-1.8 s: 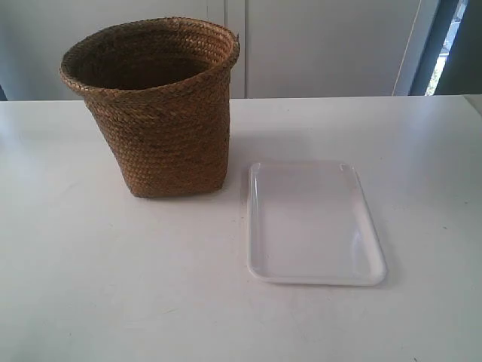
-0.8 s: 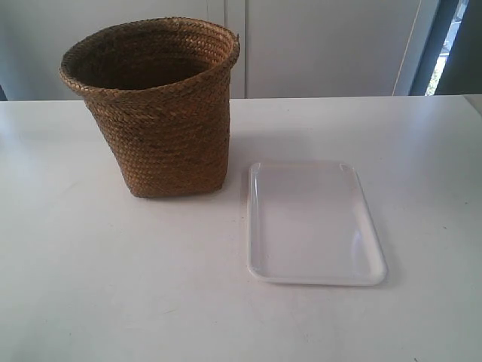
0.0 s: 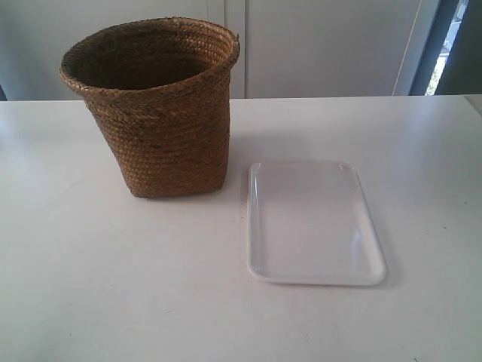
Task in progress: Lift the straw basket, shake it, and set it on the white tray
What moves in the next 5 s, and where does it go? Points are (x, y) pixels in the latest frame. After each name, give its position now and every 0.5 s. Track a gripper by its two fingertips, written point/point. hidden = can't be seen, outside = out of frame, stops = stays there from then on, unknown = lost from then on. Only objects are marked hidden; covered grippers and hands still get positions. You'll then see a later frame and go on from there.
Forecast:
woven straw basket: (159, 103) (159, 103) (159, 103) (159, 103) (159, 103) (159, 103) (159, 103) (159, 103) (160, 104) (170, 98) (187, 87)
robot's left gripper: outside outside outside outside (60, 8)/(63, 7) (41, 20)/(57, 15) (69, 62)/(101, 49) (73, 64)/(104, 50) (81, 81)/(111, 68) (101, 83)/(112, 77) (121, 59)/(133, 55)
robot's right gripper: outside outside outside outside outside (258, 22)/(264, 23) (204, 39)/(245, 46) (206, 56)/(242, 61) (208, 63)/(241, 70) (219, 64)/(227, 66) (235, 40)/(242, 40)

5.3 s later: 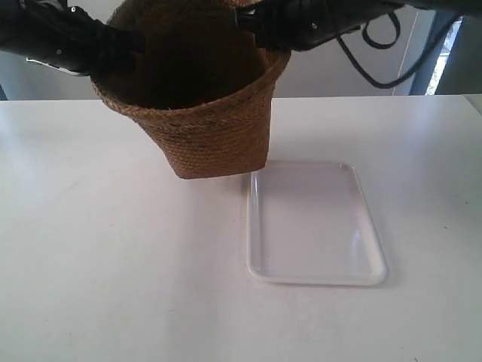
woven straw basket: (197, 81) (226, 106) (255, 131) (254, 122) (254, 115) (256, 113) (260, 129) (258, 130) (242, 115) (240, 115) (242, 122)
red cylinder blocks: hidden hidden (254, 178) (248, 162) (241, 155) (244, 150) (250, 154) (250, 155) (243, 143) (241, 141) (242, 153)
robot's left gripper: (126, 63)/(139, 59) (150, 87)/(166, 85) (153, 116)/(169, 118) (151, 101)/(168, 104) (140, 93)/(158, 95) (147, 94)/(165, 97) (150, 108)/(169, 113) (138, 107)/(157, 111) (141, 90)/(159, 94) (146, 94)/(163, 98) (156, 92)/(174, 97)
robot's right gripper: (258, 41)/(266, 41) (318, 79)/(327, 78) (352, 121)/(362, 120) (352, 115)/(362, 114) (363, 119)/(373, 118) (358, 119)/(368, 118) (369, 135)/(379, 133) (369, 136)/(379, 134) (338, 120)/(347, 117) (336, 122)/(345, 120) (357, 101)/(367, 100)

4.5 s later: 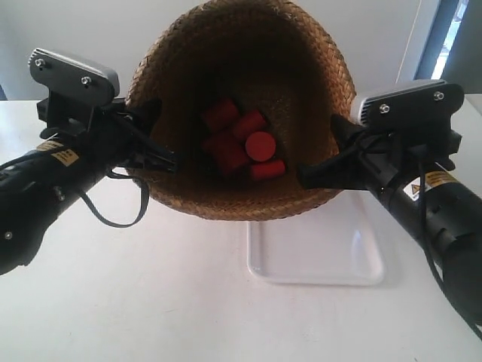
woven straw basket: (240, 115) (242, 122) (243, 130) (249, 120) (249, 117) (242, 121) (234, 122) (233, 140) (245, 142) (240, 129) (234, 139)
red cylinder blocks: (241, 141) (242, 153) (243, 166) (249, 169) (251, 173) (246, 176) (238, 177) (241, 189) (251, 191) (252, 179) (252, 190)
robot's left gripper: (146, 94)/(163, 98) (156, 92)/(174, 97) (154, 100)/(172, 105) (100, 36)/(126, 45) (155, 88)/(171, 92) (145, 81)/(163, 86) (156, 101)/(173, 106) (159, 108)/(177, 115) (170, 125)/(184, 129) (164, 115)/(178, 119) (155, 111)/(169, 114)
robot's right gripper: (336, 122)/(345, 120) (357, 101)/(367, 100) (349, 119)/(358, 118) (407, 47)/(420, 44) (345, 107)/(355, 104) (317, 88)/(327, 85) (312, 104)/(322, 101) (306, 114)/(316, 110) (325, 126)/(335, 123) (321, 114)/(331, 111) (318, 115)/(328, 113)

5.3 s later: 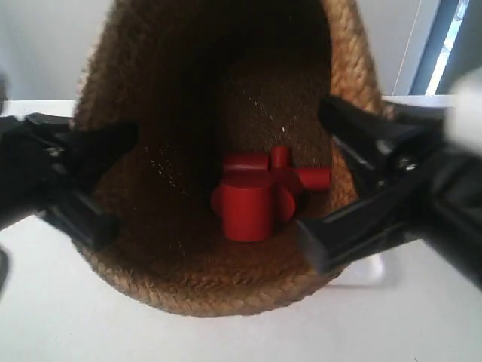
woven straw basket: (227, 143) (242, 136) (247, 131) (243, 134) (250, 141) (256, 148) (255, 148) (253, 131) (270, 136) (284, 125) (304, 93)
red cylinder blocks: (259, 193) (259, 189) (256, 185) (253, 184) (258, 187) (263, 190) (262, 190) (258, 180) (267, 184) (277, 187) (298, 163)
robot's left gripper: (114, 111)/(130, 119) (148, 107)/(164, 112) (148, 108)/(164, 114) (153, 111)/(169, 117) (186, 142)/(202, 149) (172, 128)/(188, 134) (161, 127)/(177, 133) (125, 116)/(146, 126) (174, 114)/(192, 121) (166, 108)/(183, 111) (183, 46)/(199, 46)
robot's right gripper: (327, 100)/(339, 95) (364, 91)/(376, 89) (339, 109)/(349, 105) (333, 117)/(343, 113) (353, 144)/(363, 141) (349, 136)/(359, 133) (344, 139)/(354, 136) (350, 111)/(363, 105) (364, 106)/(375, 103) (382, 114)/(393, 110) (422, 56)/(434, 51)

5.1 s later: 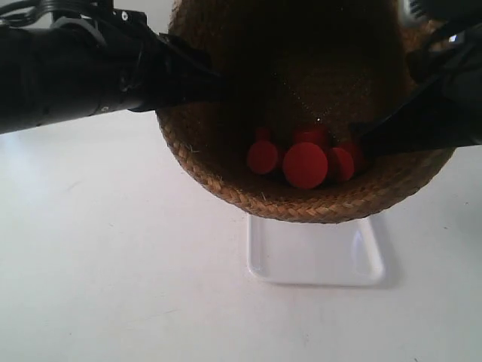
woven straw basket: (309, 86) (303, 93) (296, 99) (288, 107) (272, 117) (270, 123) (273, 125) (288, 148) (291, 154) (287, 143) (301, 140)
red cylinder blocks: (303, 157) (295, 160) (287, 164) (277, 170) (256, 184) (250, 193) (252, 195) (256, 214) (259, 220) (258, 212) (282, 222)
robot's left gripper: (189, 57)/(204, 57) (190, 65)/(205, 66) (190, 64)/(205, 66) (188, 64)/(204, 66) (180, 63)/(196, 64) (183, 64)/(199, 66) (185, 65)/(200, 67) (236, 87)/(251, 88) (233, 105)/(247, 107) (232, 84)/(246, 85) (240, 92)/(254, 90)
robot's right gripper: (412, 64)/(423, 59) (392, 69)/(403, 63) (389, 75)/(400, 69) (370, 106)/(380, 103) (334, 116)/(342, 115) (351, 151)/(359, 150) (353, 161)/(361, 159) (357, 171)/(364, 170) (358, 179)/(366, 177) (353, 154)/(361, 153) (377, 154)/(386, 153)

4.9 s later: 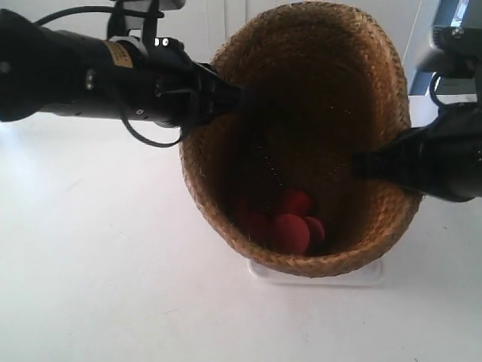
woven straw basket: (300, 141) (304, 130) (308, 128) (309, 130) (313, 132) stops
red cylinder blocks: (280, 224) (297, 205) hidden hidden hidden hidden hidden hidden hidden hidden hidden
robot's left gripper: (235, 92)/(249, 91) (240, 78)/(253, 73) (233, 99)/(245, 94) (219, 99)/(263, 80) (186, 59)/(233, 37) (118, 32)/(121, 33) (65, 136)/(68, 138) (47, 194)/(50, 195) (8, 254)/(11, 254) outside outside
robot's right gripper: (370, 161)/(378, 161) (382, 128)/(390, 127) (386, 122)/(394, 121) (356, 114)/(413, 100) (382, 13)/outside (397, 35)/(397, 35) (400, 170)/(400, 170) stops

